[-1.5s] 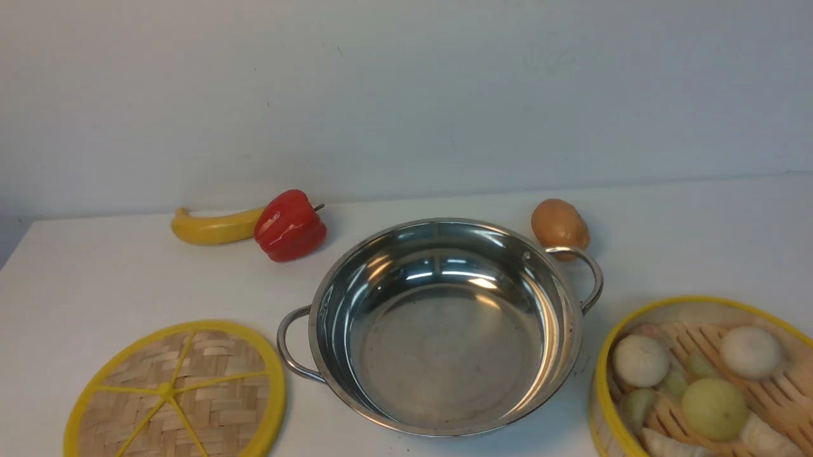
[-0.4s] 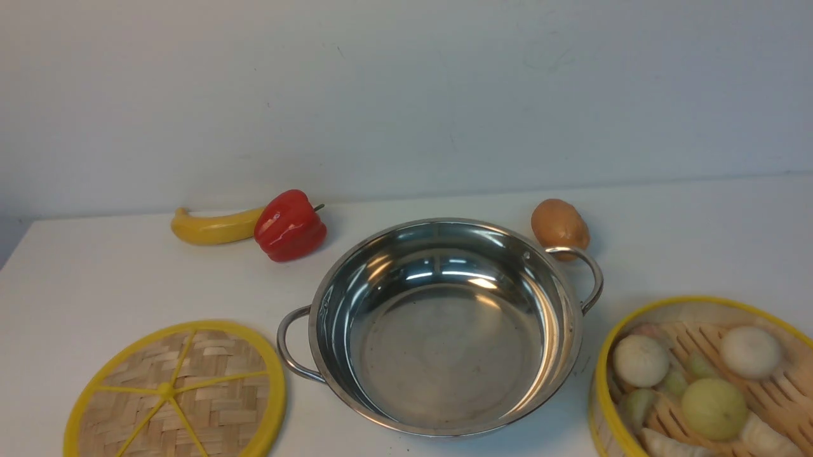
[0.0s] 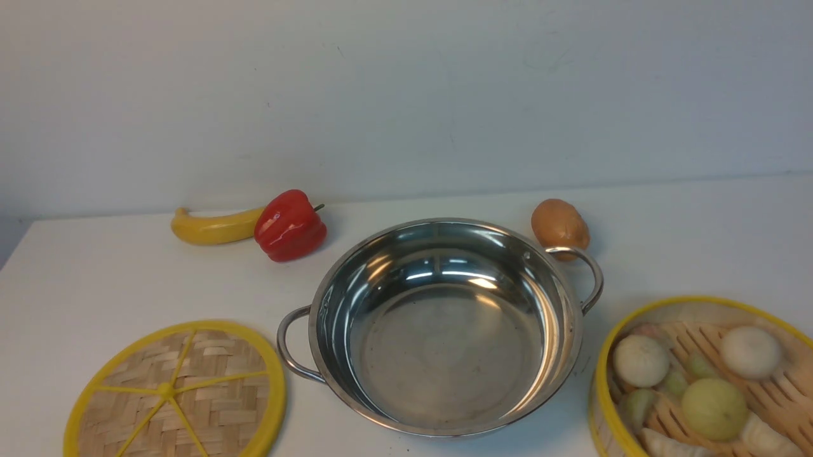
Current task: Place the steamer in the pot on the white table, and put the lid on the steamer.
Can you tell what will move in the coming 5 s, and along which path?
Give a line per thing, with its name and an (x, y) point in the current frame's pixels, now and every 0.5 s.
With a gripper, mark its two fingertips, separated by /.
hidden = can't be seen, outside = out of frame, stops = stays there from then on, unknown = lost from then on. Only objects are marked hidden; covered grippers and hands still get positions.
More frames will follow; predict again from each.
bamboo steamer with buns and dumplings: (719, 399) (719, 399) (719, 399) (719, 399) (719, 399) (719, 399) (723, 397) (744, 387) (765, 378) (714, 298) (569, 222)
robot's left gripper: outside outside/(75, 442) outside outside (77, 343)/(110, 338) (79, 360)/(111, 357) (84, 360)/(116, 356) stops
robot's right gripper: outside outside outside outside outside outside outside outside outside outside (654, 191)/(661, 190)

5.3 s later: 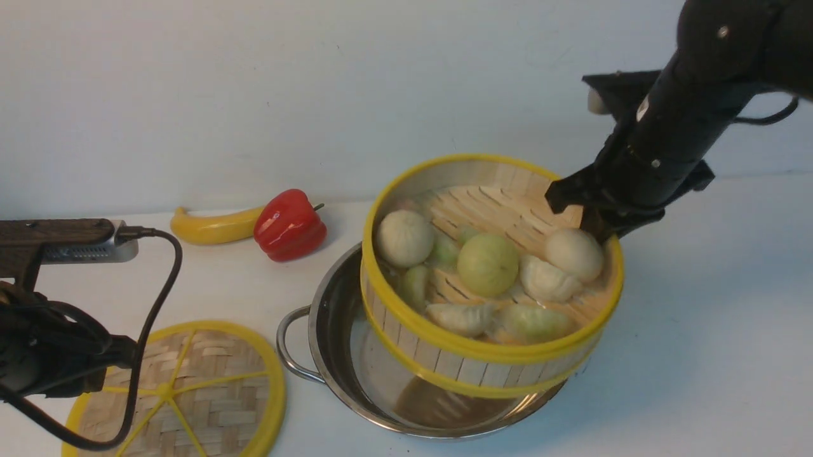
bamboo steamer with buns and dumplings: (492, 275) (436, 255) (446, 288) (447, 306) (447, 319) (445, 323) stops
robot's left gripper: (85, 355)/(117, 351) (86, 354)/(118, 350) (92, 361)/(123, 356) (93, 359)/(125, 355) (94, 355)/(125, 351) (94, 355)/(125, 351) (95, 355)/(126, 350) (95, 354)/(126, 350) (106, 331)/(135, 326) (146, 369)/(173, 363) (160, 361)/(186, 356)
robot's right gripper: (589, 239)/(594, 238) (531, 225)/(536, 224) (533, 251)/(538, 250) (534, 268)/(539, 267) (528, 284)/(533, 282) (528, 283)/(533, 282) (522, 291)/(530, 288) (509, 289)/(533, 283) (497, 145)/(524, 137) outside outside

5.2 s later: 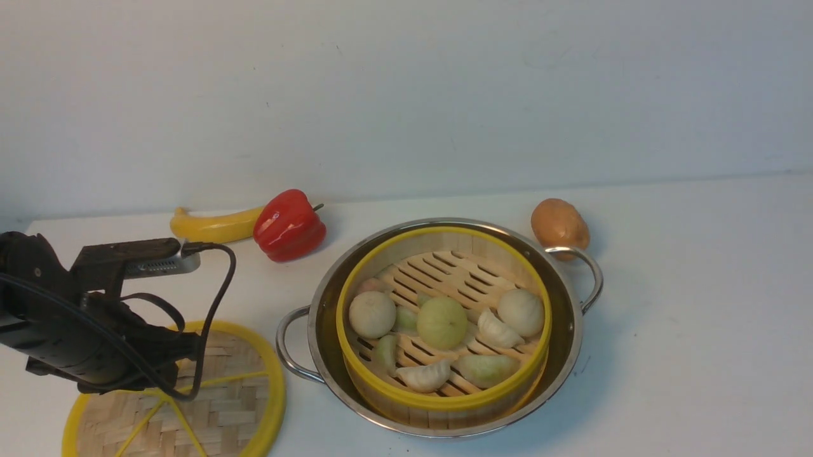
woven lid with yellow rim: (174, 400) (167, 402) (155, 381) (211, 278) (403, 275) (428, 300) (442, 312) stops
robot's left gripper: (160, 358)/(186, 352) (169, 375)/(194, 369) (139, 358)/(154, 357) (213, 205)/(227, 204) (422, 217)/(436, 220) (450, 252)/(463, 257) (460, 266)/(473, 271) (464, 264)/(476, 269) (463, 262)/(476, 268) (421, 188)/(473, 214) outside

